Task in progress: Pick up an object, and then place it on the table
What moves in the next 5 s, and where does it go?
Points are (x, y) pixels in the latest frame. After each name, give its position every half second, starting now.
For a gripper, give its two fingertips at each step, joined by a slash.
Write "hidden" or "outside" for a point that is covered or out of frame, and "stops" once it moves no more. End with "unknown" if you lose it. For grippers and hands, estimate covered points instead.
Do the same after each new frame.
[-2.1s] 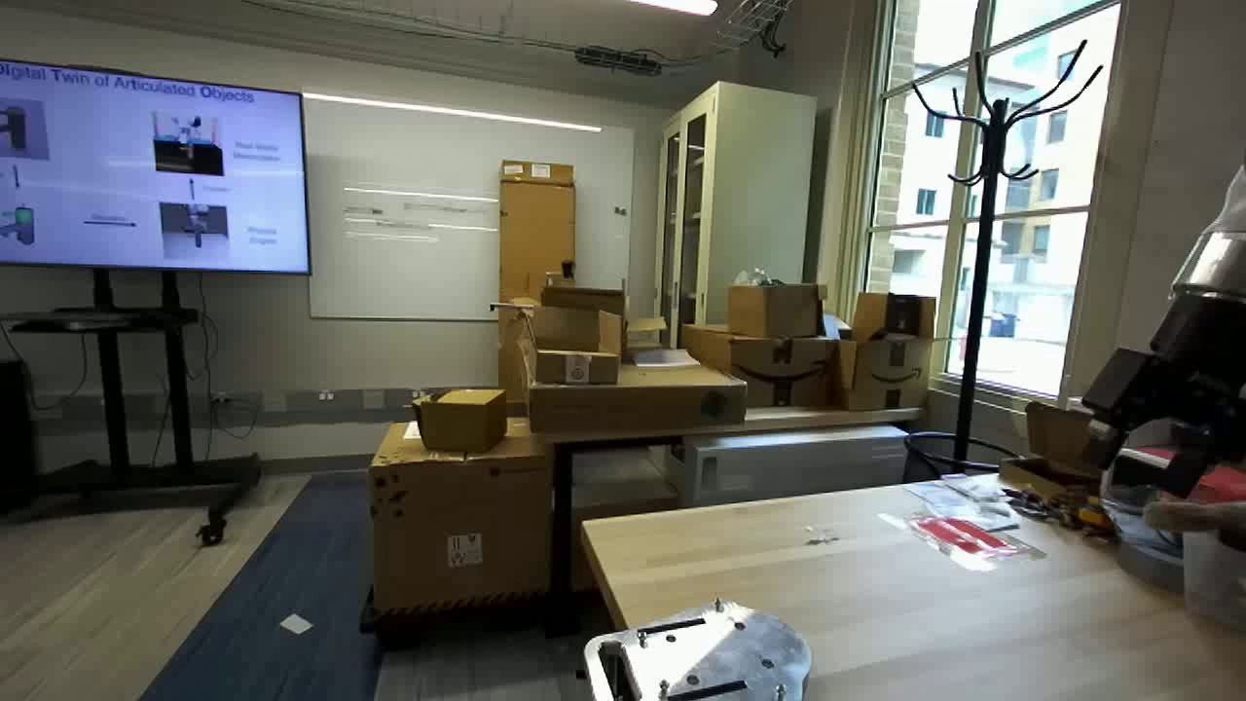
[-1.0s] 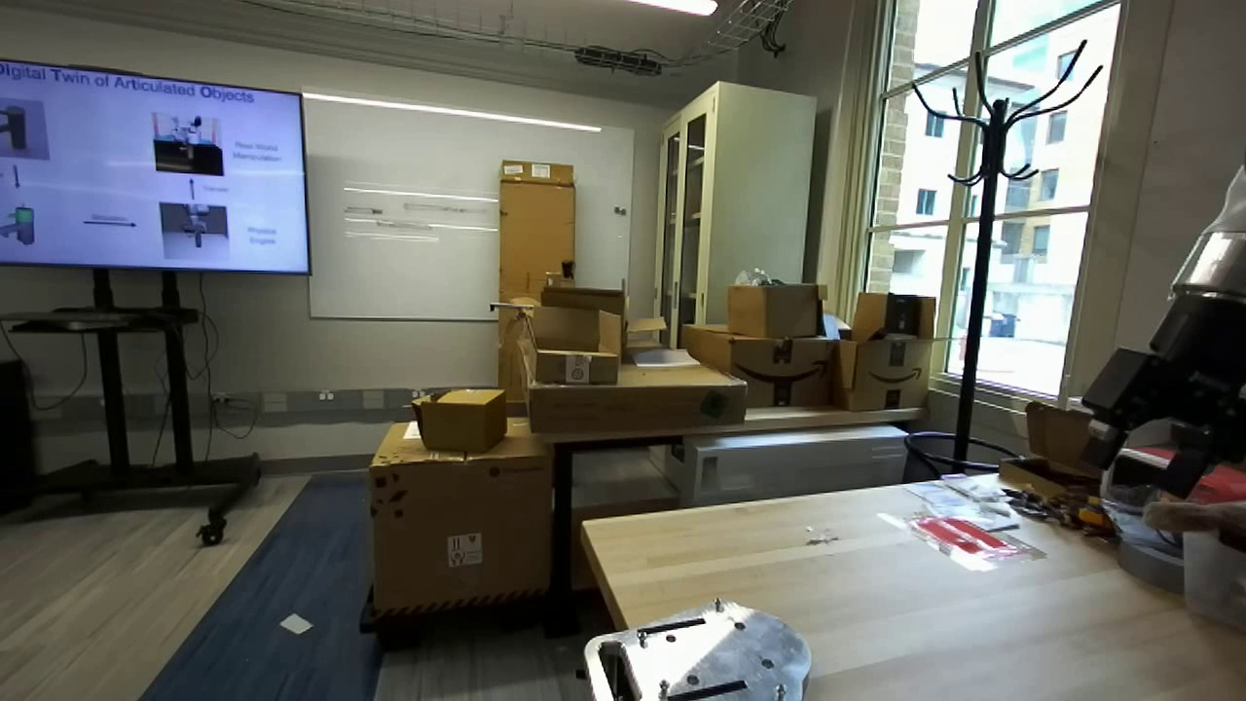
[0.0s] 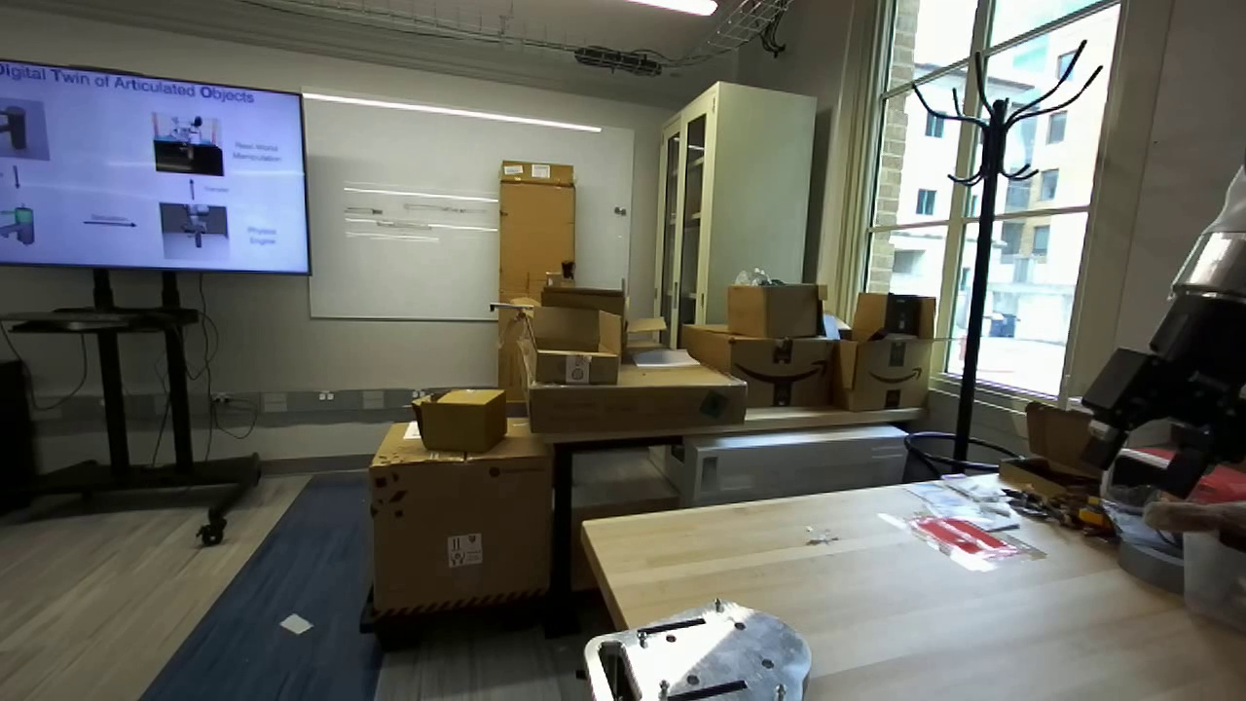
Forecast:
gripper: (1163, 490)/(1096, 468) (1157, 472)/(1086, 453) (1147, 454)/(1074, 444) (1143, 439)/(1069, 446) (1147, 447)/(1073, 455) (1116, 491)/(1047, 497) (1043, 524)/(978, 521) (1026, 543)/(963, 540) (1021, 571)/(960, 569) (1021, 612)/(959, 607) (1009, 625)/(967, 621)

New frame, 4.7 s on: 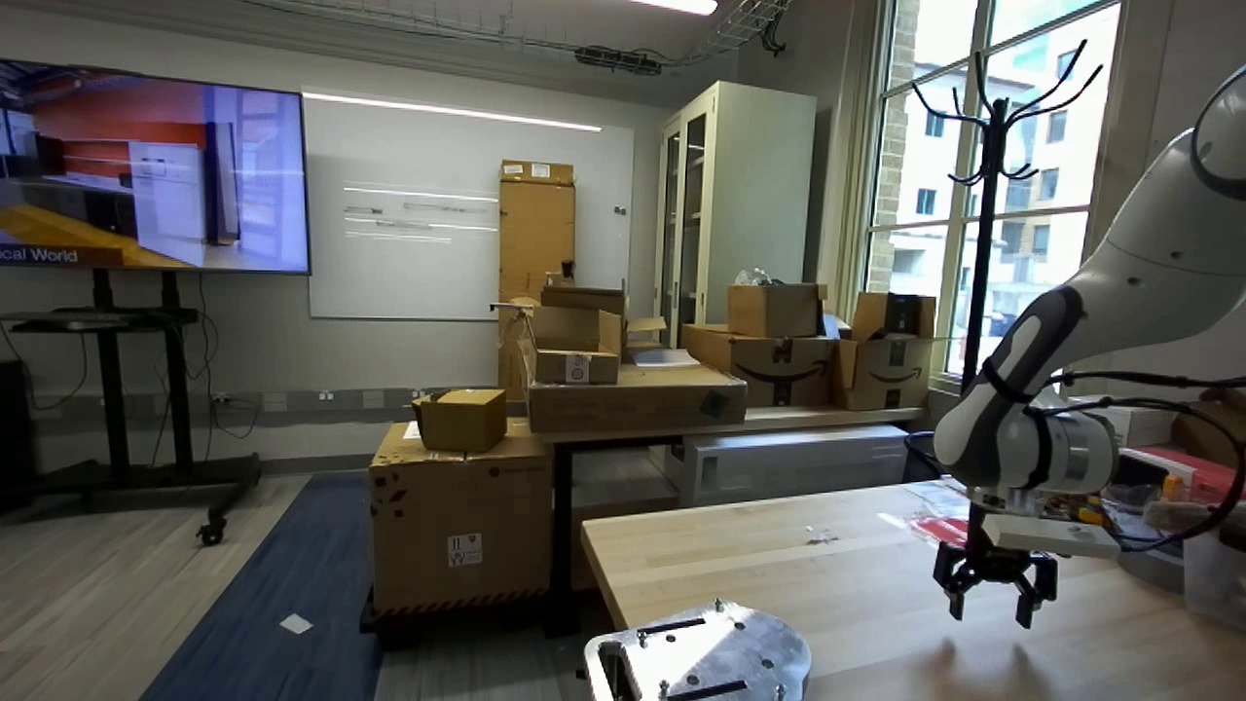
gripper: (1021, 623)/(960, 618) (999, 623)/(973, 620) (984, 620)/(984, 620) (976, 583)/(976, 583) (987, 485)/(987, 485) (991, 409)/(990, 409) (951, 464)/(950, 464) (931, 535)/(931, 535) (915, 596)/(915, 596) (904, 646)/(904, 647) (904, 656)/(904, 656)

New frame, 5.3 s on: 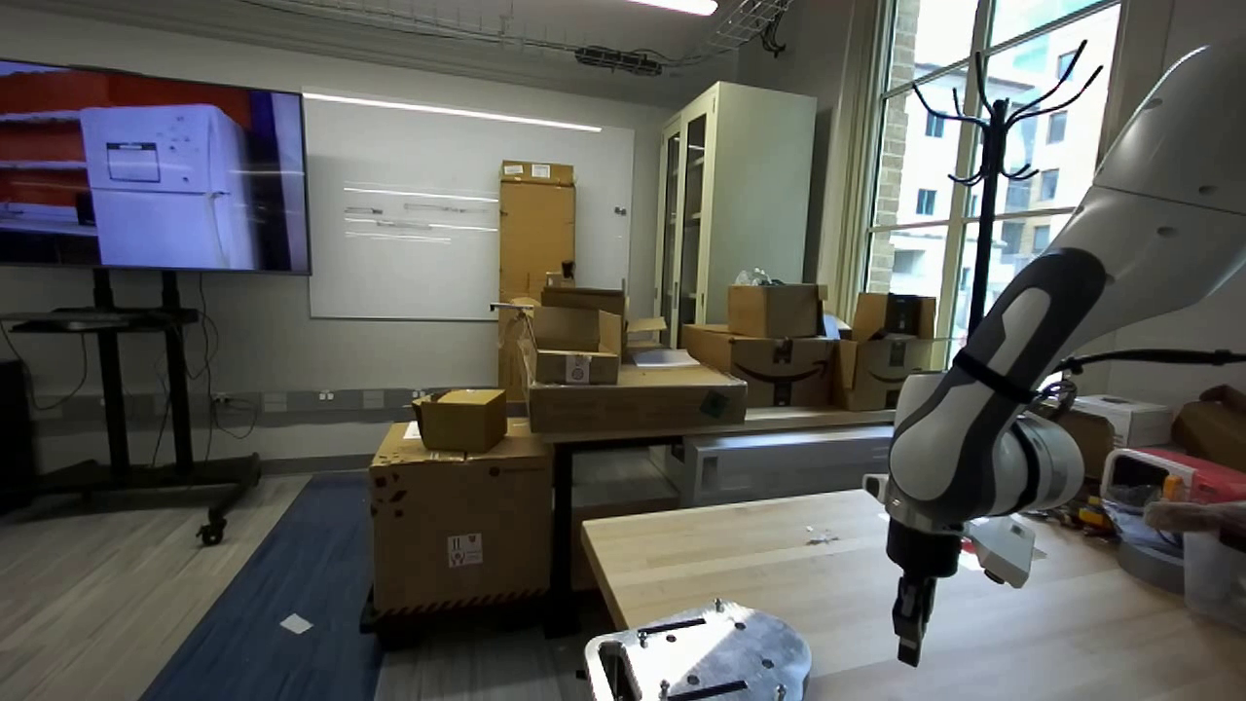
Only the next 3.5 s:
gripper: (907, 658)/(907, 658) (904, 667)/(904, 668) (905, 656)/(899, 678) (909, 641)/(898, 678) (906, 624)/(894, 660) (913, 550)/(897, 582) (976, 493)/(949, 517) (1070, 473)/(1027, 484)

